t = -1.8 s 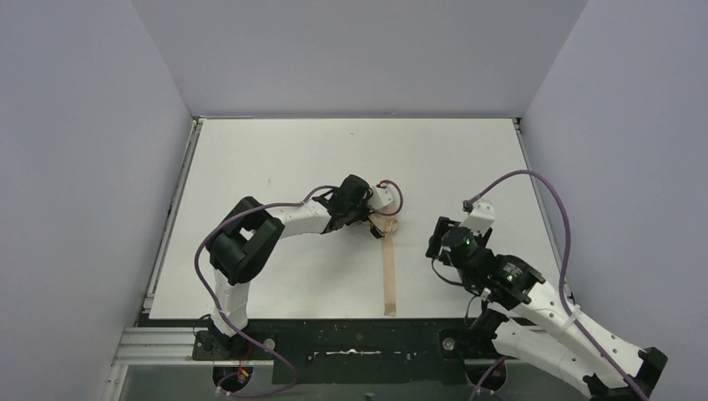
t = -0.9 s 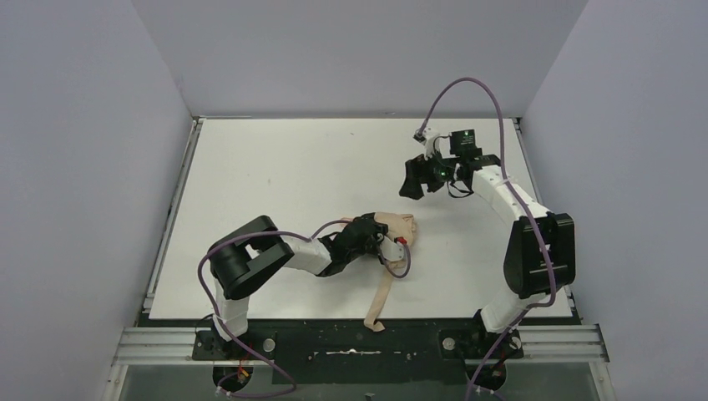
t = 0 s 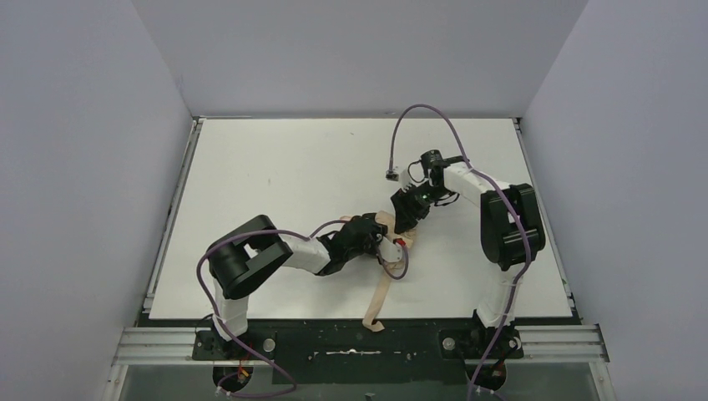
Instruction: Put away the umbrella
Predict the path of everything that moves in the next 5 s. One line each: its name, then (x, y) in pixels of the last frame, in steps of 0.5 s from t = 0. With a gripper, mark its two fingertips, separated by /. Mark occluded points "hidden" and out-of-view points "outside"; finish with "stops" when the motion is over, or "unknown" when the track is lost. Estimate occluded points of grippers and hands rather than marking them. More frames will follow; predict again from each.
beige folding umbrella: (383, 231) (374, 239) (372, 246) (369, 247) (366, 245) (365, 244) (367, 243) (370, 243) (372, 241) (372, 235) (371, 229)
robot's left gripper: (373, 223)/(373, 230) (362, 215)/(363, 236) (345, 215)/(353, 241) (319, 185)/(341, 207) (342, 203)/(358, 225) (356, 215)/(366, 235) (362, 236)/(367, 246) (367, 240)/(369, 244) (367, 238)/(369, 242) (365, 230)/(368, 234) (364, 226)/(366, 230)
robot's right gripper: (395, 232)/(401, 225) (386, 236)/(392, 229) (385, 236)/(390, 228) (381, 240)/(383, 229) (378, 237)/(379, 227) (379, 237)/(379, 227) (379, 236)/(380, 227) (383, 239)/(386, 224) (395, 223)/(413, 213) (404, 273)/(420, 277) (396, 281)/(414, 283)

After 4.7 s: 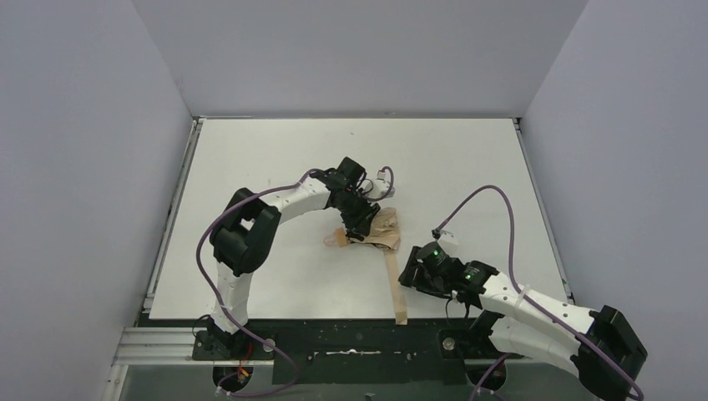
robot's right gripper: (400, 281)/(417, 286) (389, 270)/(409, 267) (386, 273)/(404, 267) (380, 270)/(397, 266) (392, 265)/(395, 265) (389, 264)/(389, 264) (372, 273)/(372, 273) (377, 277)/(377, 277) (385, 279)/(385, 279) (396, 275)/(413, 271) (442, 211)/(464, 216)

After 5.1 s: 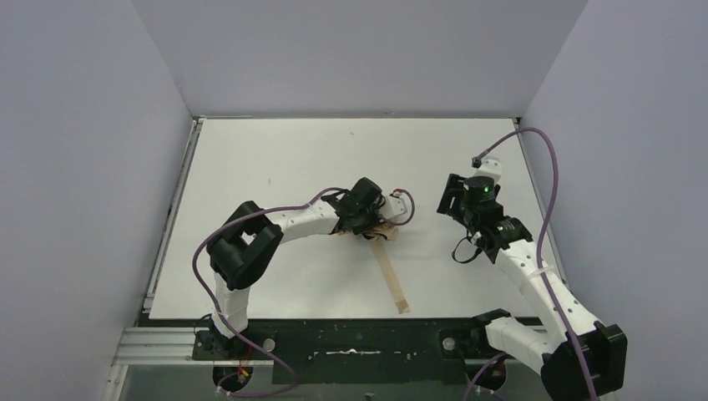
robot's left gripper: (363, 218)/(365, 224) (368, 219)/(368, 226) (369, 220)/(369, 227) (370, 223)/(370, 229) (370, 224)/(370, 231) (371, 224)/(370, 231) (371, 225)/(370, 231) (370, 224)/(370, 234) (368, 220)/(373, 243) (333, 190)/(345, 210) (336, 192)/(347, 210)
robot's right gripper: (443, 200)/(465, 204) (418, 181)/(439, 180) (380, 209)/(393, 198) (379, 224)/(388, 212) (380, 228)/(389, 215) (387, 222)/(396, 208) (385, 236)/(393, 225) (386, 234)/(391, 229) (387, 231)/(393, 224) (385, 223)/(390, 213) (384, 222)/(390, 211)

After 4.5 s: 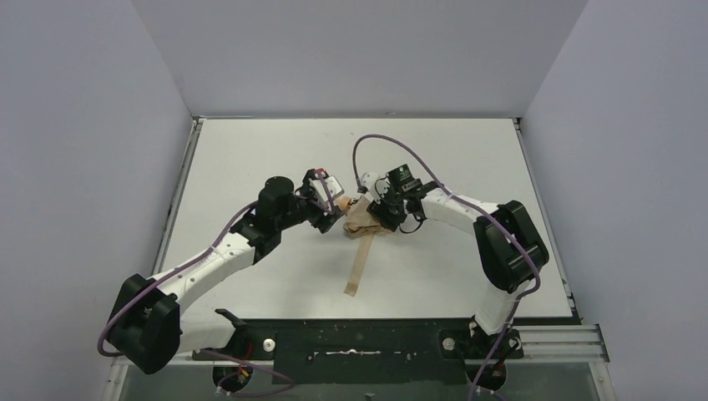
beige folding umbrella: (365, 219) (365, 219) (365, 219) (366, 224) (366, 227) (366, 228) (369, 231) (373, 233) stops
robot's left gripper: (332, 190)/(345, 210) (336, 193)/(348, 210) (333, 186)/(346, 200) (341, 177)/(349, 194) (355, 209)/(359, 224) (355, 220)/(358, 231) (361, 229)/(362, 233) stops
robot's right gripper: (384, 223)/(390, 212) (384, 222)/(390, 211) (385, 223)/(389, 212) (384, 227)/(385, 215) (383, 230)/(384, 219) (383, 230)/(384, 219) (388, 236)/(390, 223) (388, 242)/(393, 224) (364, 267)/(366, 249) (360, 258)/(362, 246) (370, 240)/(370, 240)

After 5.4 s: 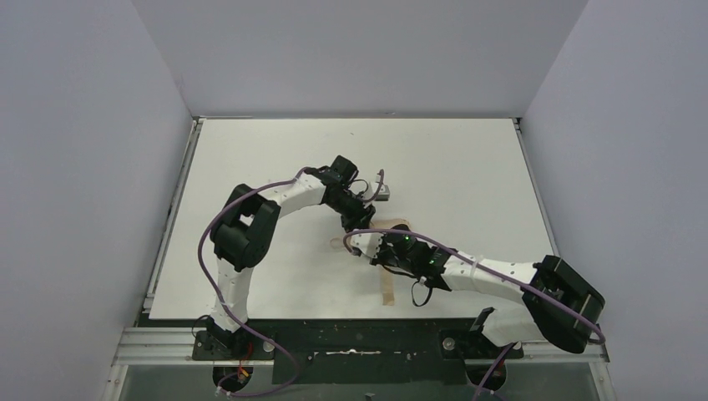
beige folding umbrella: (377, 235) (372, 240) (376, 242) (382, 244) (385, 246) (385, 246) (383, 248) (380, 248) stops
robot's left gripper: (368, 234)/(369, 238) (359, 234)/(360, 239) (365, 237)/(365, 243) (372, 236)/(372, 243) (373, 236)/(372, 242) (373, 236)/(372, 242) (367, 234)/(365, 253) (345, 217)/(353, 241) (330, 192)/(347, 215) (345, 202)/(358, 222) (361, 237)/(369, 255)
robot's right gripper: (380, 243)/(380, 243) (392, 228)/(397, 220) (419, 198)/(440, 188) (395, 212)/(414, 196) (392, 240)/(409, 223) (391, 246)/(397, 239) (390, 247)/(394, 242) (388, 248)/(391, 242) (385, 249)/(387, 242) (387, 259)/(387, 252) (390, 260)/(390, 254)

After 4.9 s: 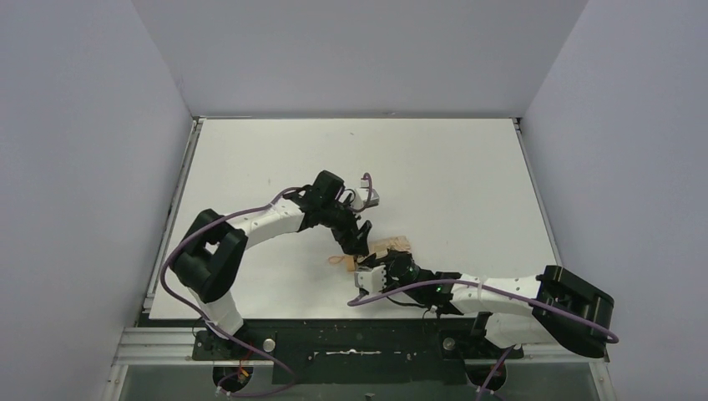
robot's left gripper: (360, 234)/(368, 252) (366, 245)/(373, 262) (373, 255)/(375, 260) (373, 256)/(374, 261) (369, 254)/(371, 260) (366, 249)/(369, 256) (366, 245)/(369, 252) (366, 245)/(370, 251) (369, 248)/(375, 253) stops
robot's right gripper: (390, 260)/(390, 254) (390, 260)/(390, 254) (391, 260)/(391, 254) (395, 262)/(399, 239) (402, 246)/(421, 225) (420, 229)/(448, 223) (434, 223)/(458, 227) (427, 256)/(441, 262) (406, 262)/(416, 269) (400, 252)/(407, 260) (393, 250)/(398, 257)

